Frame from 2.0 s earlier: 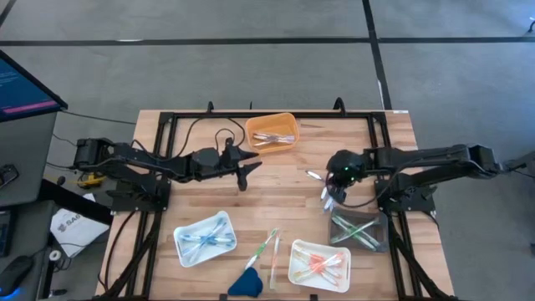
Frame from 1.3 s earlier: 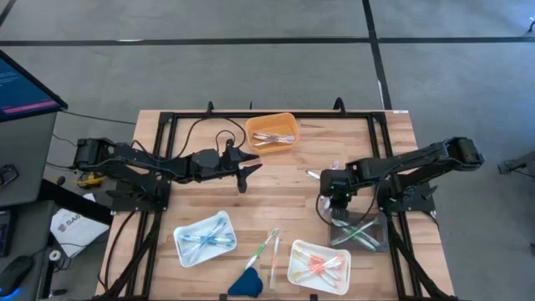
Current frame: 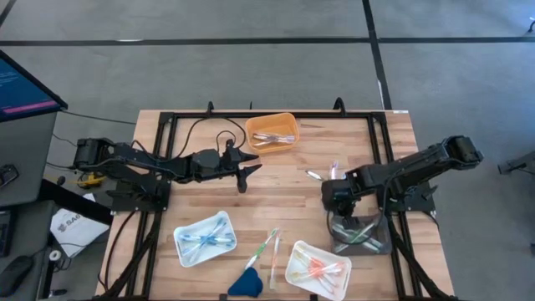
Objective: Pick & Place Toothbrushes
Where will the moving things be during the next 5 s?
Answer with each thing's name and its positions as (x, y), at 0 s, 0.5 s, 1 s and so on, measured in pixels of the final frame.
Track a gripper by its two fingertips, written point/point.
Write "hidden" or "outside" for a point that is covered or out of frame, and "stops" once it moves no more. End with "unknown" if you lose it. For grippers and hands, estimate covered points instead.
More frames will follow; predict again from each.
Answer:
robot's right gripper: (334, 215)/(334, 214) (331, 208)/(331, 208) (322, 198)/(322, 197) (327, 197)/(326, 196) (328, 197)/(328, 196) (331, 196)/(330, 190) (331, 195)/(330, 188) (330, 178)/(334, 173) (330, 175)/(334, 170) (328, 178)/(332, 174) (330, 177)/(335, 174)

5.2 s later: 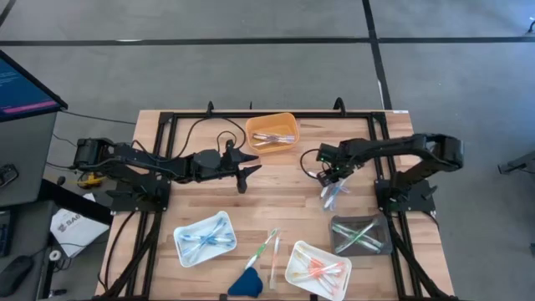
purple and white toothbrush: (333, 190) (334, 189) (335, 187) (333, 181) (331, 173) (312, 154) (293, 135) (276, 122) (267, 128) (270, 131) (273, 135)
blue and white toothbrush: (335, 191) (336, 188) (337, 186) (339, 181) stops
robot's right gripper: (332, 179)/(337, 176) (331, 178)/(334, 176) (332, 177)/(332, 177) (331, 172)/(331, 172) (331, 156)/(331, 156) (317, 132)/(317, 132) (293, 129)/(293, 129) (280, 125)/(280, 125) (268, 126)/(268, 126) (269, 129)/(269, 129) (269, 130)/(268, 124)

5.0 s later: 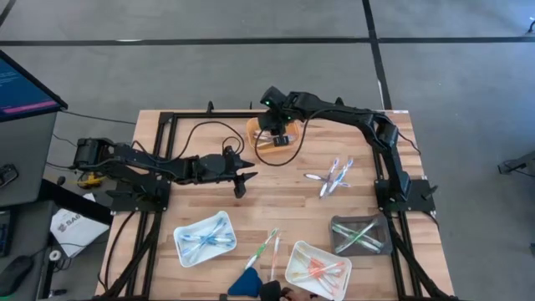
purple and white toothbrush: (329, 178) (329, 178) (329, 178) (329, 178) (329, 178) (329, 178) (329, 180) (329, 179) (320, 167) (297, 137) (282, 122)
blue and white toothbrush: (339, 177) (339, 177) (339, 177) (339, 177) (339, 177) (340, 178) (341, 180) (341, 176) (340, 172) (338, 168) (336, 166)
robot's right gripper: (269, 130)/(268, 124) (288, 114)/(287, 106) (308, 128)/(309, 121) (335, 156)/(339, 152) (335, 168)/(340, 165) (328, 176)/(333, 174) (327, 182)/(332, 180) (328, 179)/(328, 178) (323, 174)/(323, 174) (305, 147)/(305, 147) (282, 115)/(282, 115)

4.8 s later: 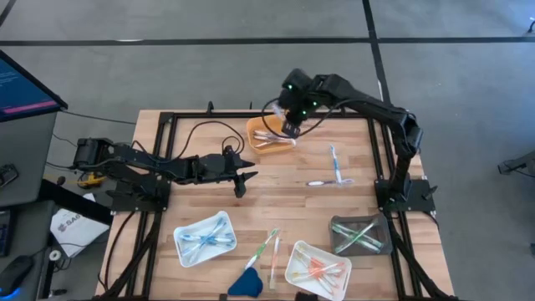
purple and white toothbrush: (283, 120) (280, 126) (276, 130) (277, 131) (279, 127) (279, 127) (279, 128) stops
robot's right gripper: (286, 123)/(286, 123) (281, 114)/(281, 114) (275, 125)/(275, 125) (275, 125)/(275, 125) (274, 116)/(274, 116) (272, 118)/(272, 118) (276, 119)/(276, 119) (271, 121)/(271, 121) (270, 125)/(270, 125) (274, 130)/(274, 130) (272, 127)/(272, 125)

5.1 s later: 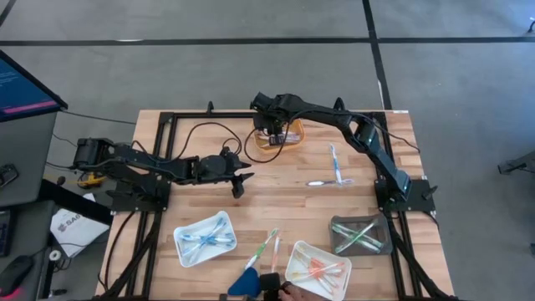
robot's left gripper: (251, 166)/(254, 173) (251, 166)/(254, 173) (252, 167)/(254, 174) (255, 168)/(258, 176) (262, 164)/(263, 171) (268, 154)/(269, 162) (270, 158)/(271, 166) (270, 159)/(271, 167) (270, 159)/(271, 167) (270, 165)/(270, 173) (270, 172)/(270, 180)
robot's right gripper: (272, 129)/(271, 125) (278, 124)/(277, 116) (302, 122)/(302, 121) (313, 133)/(313, 132) (312, 144)/(313, 143) (326, 151)/(326, 150) (333, 156)/(334, 155) (339, 160)/(341, 159) (335, 165)/(345, 160) (332, 170)/(342, 164) (331, 173)/(341, 166)

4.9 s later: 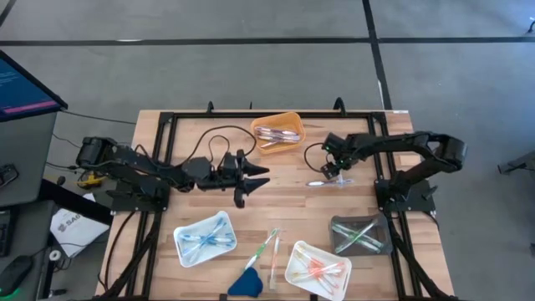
blue and white toothbrush: (336, 166) (334, 169) (329, 171) (319, 165) (299, 165) (287, 171) (281, 179) (275, 179) (274, 181) (268, 184) (267, 185)
robot's left gripper: (270, 171)/(270, 179) (270, 176)/(271, 184) (270, 175)/(271, 184) (270, 176)/(271, 184) (270, 176)/(271, 184) (270, 176)/(271, 184) (270, 176)/(271, 185) (270, 183)/(270, 193) stops
robot's right gripper: (332, 173)/(341, 167) (329, 172)/(335, 168) (329, 170)/(329, 170) (319, 165)/(319, 164) (299, 164)/(299, 164) (288, 175)/(288, 175) (282, 181)/(282, 181) (276, 181)/(276, 181) (276, 185)/(276, 185) (267, 188)/(267, 187) (268, 186)/(268, 186)

